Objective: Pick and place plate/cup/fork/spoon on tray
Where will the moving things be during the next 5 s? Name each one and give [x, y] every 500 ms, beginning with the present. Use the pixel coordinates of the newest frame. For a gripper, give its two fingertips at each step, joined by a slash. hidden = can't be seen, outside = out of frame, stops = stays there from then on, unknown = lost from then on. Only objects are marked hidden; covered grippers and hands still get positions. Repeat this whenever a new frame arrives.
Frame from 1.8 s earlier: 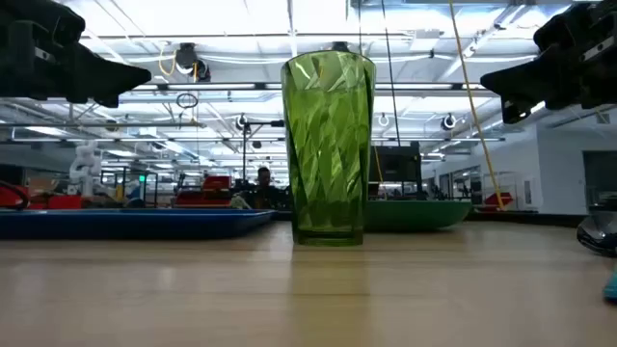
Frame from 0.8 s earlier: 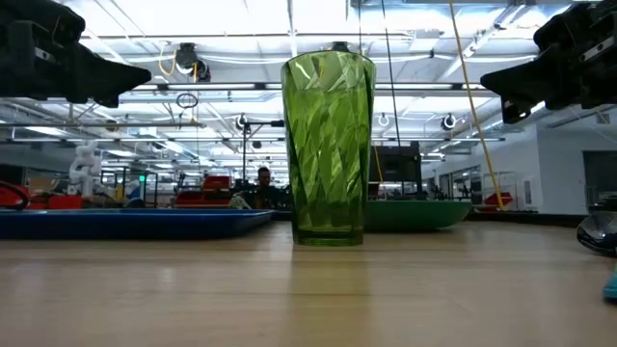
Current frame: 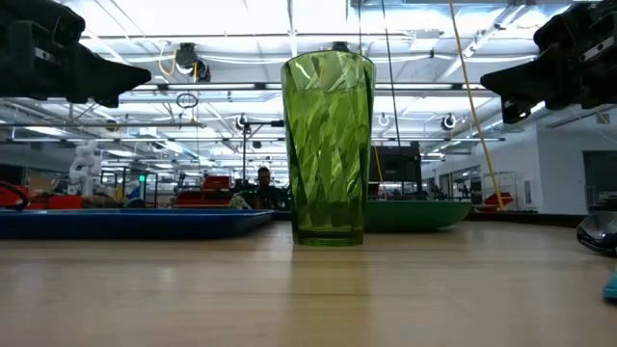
robot's left gripper: [150, 74]/[149, 74] [150, 74]/[149, 73] [150, 74]/[149, 73] [150, 74]/[149, 73] [146, 33]/[145, 32] outside outside outside outside outside outside
robot's right gripper: [487, 88]/[487, 88] [487, 88]/[487, 88] [487, 89]/[487, 89] [487, 88]/[487, 88] [487, 88]/[487, 88] [487, 88]/[487, 88] [487, 80]/[487, 80] [495, 10]/[495, 10] outside outside [409, 2]/[406, 7]

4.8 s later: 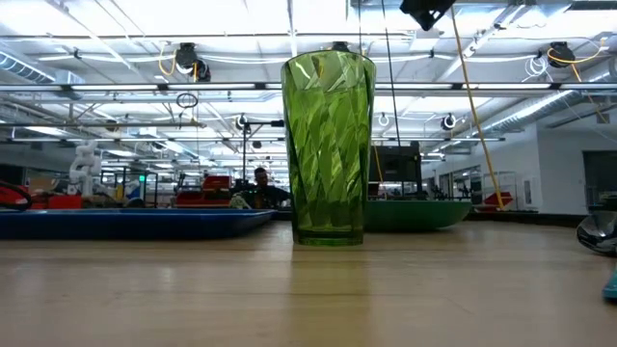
green translucent cup: [329, 147] [329, 147] [329, 147] [331, 146] [337, 145] [336, 145] [336, 146] [337, 132] [333, 108] [330, 88] [344, 87]
robot's left gripper: outside outside outside outside outside outside [330, 35]/[309, 32] [310, 45]/[293, 46] [309, 14]/[291, 17] outside/[296, 3] [316, 30]/[294, 36]
robot's right gripper: [408, 5]/[408, 5] [406, 1]/[392, 18] [389, 40]/[373, 50] [387, 67]/[377, 69] [381, 74]/[381, 74] [382, 72]/[382, 72] [382, 76]/[381, 76] [384, 70]/[384, 70] [383, 38]/[383, 38] [389, 19]/[389, 19] [392, 7]/[392, 7]

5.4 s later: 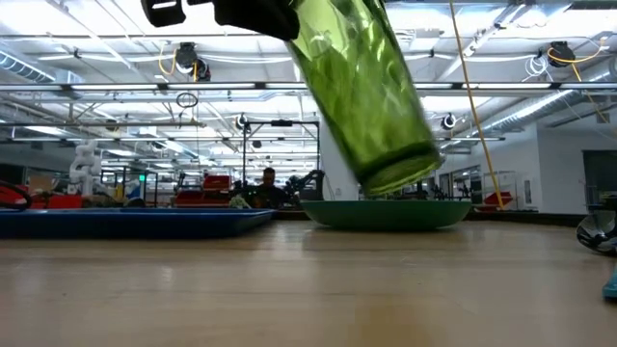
green translucent cup: [363, 85] [364, 82] [352, 97] [314, 79] [267, 65] [240, 85] [253, 101] [249, 143] [245, 166] [247, 176] [250, 176]
robot's left gripper: [300, 31]/[298, 31] [302, 37]/[301, 37] [300, 59]/[299, 59] [281, 47]/[281, 47] [245, 35]/[244, 35] [227, 61]/[227, 61] [242, 80]/[242, 80] [242, 119]/[241, 119] [240, 149]/[239, 149] [240, 150]/[240, 151] [247, 148]/[246, 149]
robot's right gripper: outside outside outside outside outside [386, 11]/[377, 8] outside outside stops

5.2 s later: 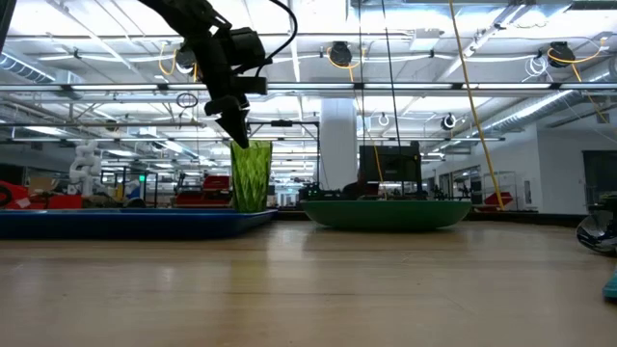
dark green plate: [387, 215] [387, 215] [387, 215] [387, 215] [387, 215] [389, 207] [394, 194] [391, 167] [382, 130] [378, 113] [375, 109]
robot's left gripper: [247, 148]/[246, 149] [253, 138]/[252, 140] [253, 93]/[255, 93] [270, 63]/[270, 56] [293, 57]/[293, 45] [326, 49]/[326, 35] [349, 44]/[351, 30] [374, 56]/[377, 46] [381, 80]/[383, 68] [382, 75]/[382, 71] [380, 71]/[380, 71]
robot's right gripper: outside [401, 5]/[392, 5] [417, 40]/[404, 45] [439, 132]/[425, 135] [440, 188]/[428, 187] [423, 204]/[419, 203] [420, 178]/[420, 178] [427, 126]/[427, 126] [425, 89]/[425, 89] [421, 71]/[421, 71] [422, 66]/[422, 66]

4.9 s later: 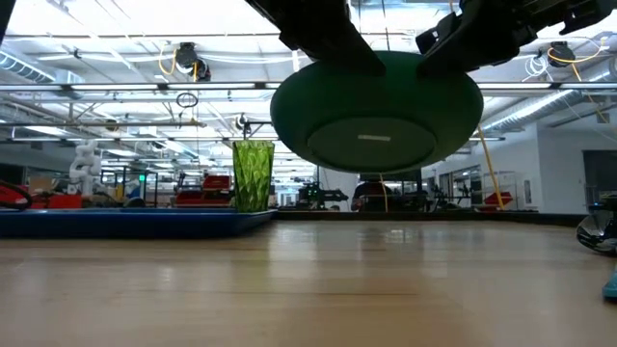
dark green plate: [377, 113] [362, 101] [308, 121] [229, 132] [186, 142] [154, 181] [178, 194] [177, 202] stops
robot's left gripper: [382, 72]/[382, 72] [371, 52]/[371, 52] [322, 89]/[322, 89] [244, 122]/[244, 122] [209, 145]/[209, 145] [192, 191]/[192, 191] [211, 203]/[211, 204] [211, 206]/[212, 208] [209, 207]/[209, 209] [204, 209]/[204, 211] [202, 181]/[203, 185]
robot's right gripper: [422, 69]/[422, 69] [417, 20]/[410, 26] outside outside outside stops

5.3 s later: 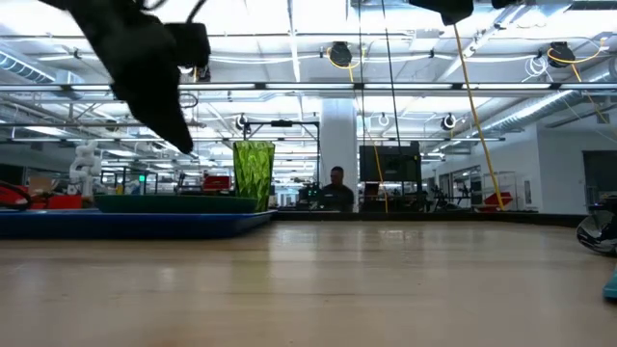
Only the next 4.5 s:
metal fork: hidden hidden hidden hidden hidden hidden hidden hidden [37, 242] [56, 213]
robot's left gripper: [190, 152]/[191, 149] [81, 98]/[89, 73] outside outside outside outside outside outside outside outside
robot's right gripper: outside [451, 16]/[431, 24] outside outside stops

